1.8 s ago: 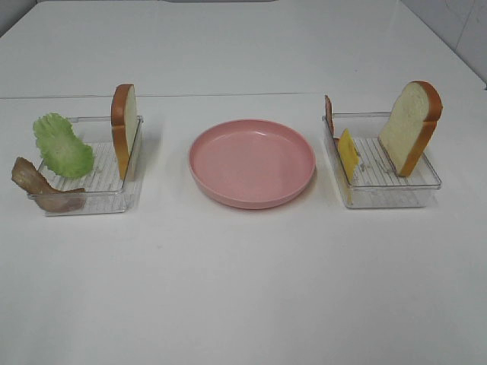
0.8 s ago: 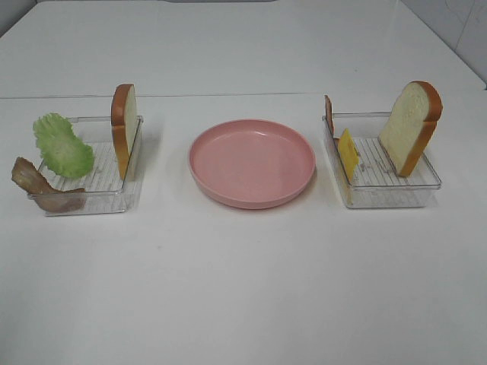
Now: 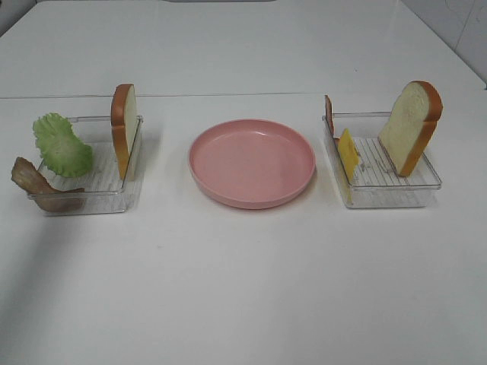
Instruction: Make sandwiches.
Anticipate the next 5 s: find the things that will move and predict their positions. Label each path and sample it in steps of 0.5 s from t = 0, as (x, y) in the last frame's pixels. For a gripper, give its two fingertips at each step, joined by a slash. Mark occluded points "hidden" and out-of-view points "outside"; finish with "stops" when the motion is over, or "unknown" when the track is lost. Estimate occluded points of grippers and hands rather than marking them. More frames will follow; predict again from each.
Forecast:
white bread slice: (124, 130) (124, 130) (124, 130) (121, 132) (118, 133) (157, 128) (208, 120) (260, 127) (268, 144) (264, 153) (252, 160)
left gripper: outside (73, 78)/(142, 80) (84, 117)/(150, 123) (92, 116)/(137, 123) (100, 116)/(124, 122) (140, 112)/(160, 117) (188, 107)/(208, 109) (238, 115)/(257, 116) (246, 131)/(265, 133) (234, 143)/(273, 138) (199, 135)/(248, 133)

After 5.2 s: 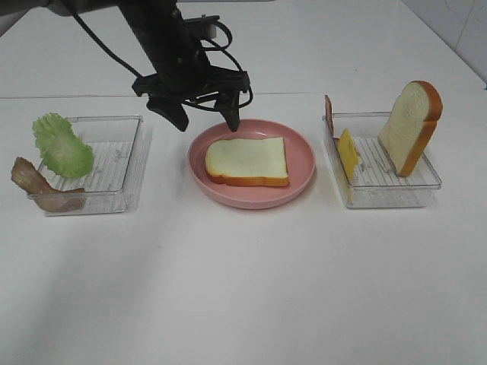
green lettuce leaf: (62, 146) (62, 146) (62, 146) (62, 146) (62, 146) (63, 146) (64, 147) (62, 142) (98, 93) (192, 74) (255, 101)
left gripper: (183, 130)/(234, 130) (130, 92)/(186, 97) (2, 84)/(64, 90) (10, 105)/(67, 110) (17, 126)/(70, 130) (30, 134)/(67, 137) (41, 134)/(57, 137) (46, 127)/(53, 130) (87, 77)/(92, 80) (183, 60)/(188, 63) (246, 87)/(251, 90)

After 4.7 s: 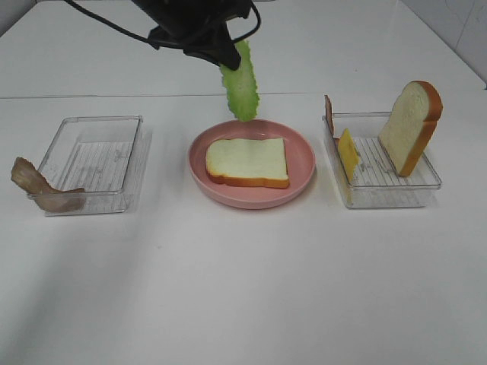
green lettuce leaf: (240, 81) (264, 115) (281, 143) (273, 149) (264, 154) (261, 157) stops
left gripper: (231, 66)/(236, 69) (256, 101)/(261, 104) (271, 128)/(281, 130) (247, 121)/(276, 125) (222, 113)/(271, 119) (173, 80)/(236, 87) (73, 84)/(139, 90) (0, 126)/(60, 131) (0, 166)/(61, 167) (6, 185)/(69, 183) (19, 186)/(61, 183)

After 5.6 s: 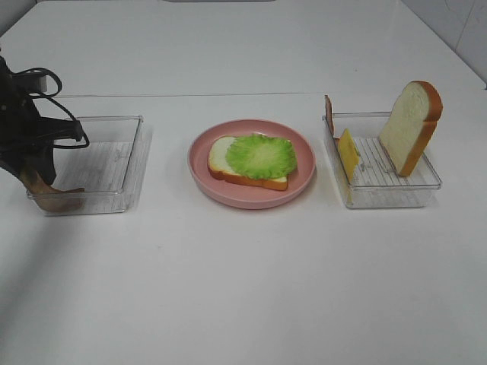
brown bacon strip: (46, 190) (46, 167) (46, 143) (78, 124) (157, 112) (237, 100) (287, 132) (279, 141) (282, 145) (278, 148) (262, 152)
left gripper: (32, 183)/(49, 184) (32, 158)/(45, 159) (33, 132)/(42, 133) (66, 111)/(73, 113) (148, 99)/(155, 101) (230, 87)/(237, 88) (280, 119)/(287, 120) (280, 132)/(287, 132) (271, 138)/(278, 140) (258, 143)/(265, 145) (238, 144)/(245, 147)

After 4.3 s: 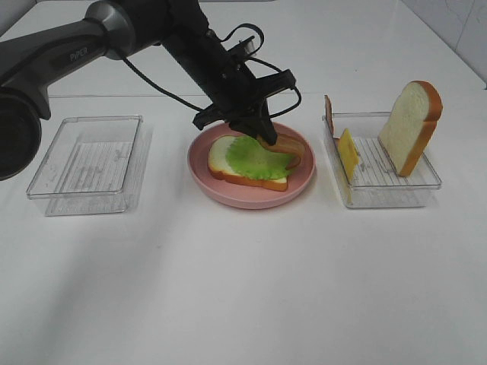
brown bacon strip: (284, 147) (268, 151) (257, 154) (253, 156) stops
left gripper: (266, 142)/(273, 144) (246, 144)/(253, 146) (229, 135)/(250, 135) (216, 113)/(271, 103) (182, 62)/(246, 64) (35, 31)/(98, 39) outside outside outside outside outside

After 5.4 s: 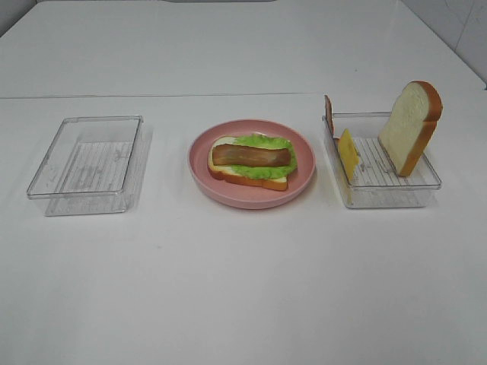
right gripper: outside outside outside outside outside (307, 53)/(365, 59) (303, 74)/(356, 79) (299, 94)/(348, 99) (299, 107)/(345, 111) (305, 111)/(341, 113) (308, 112)/(340, 113)

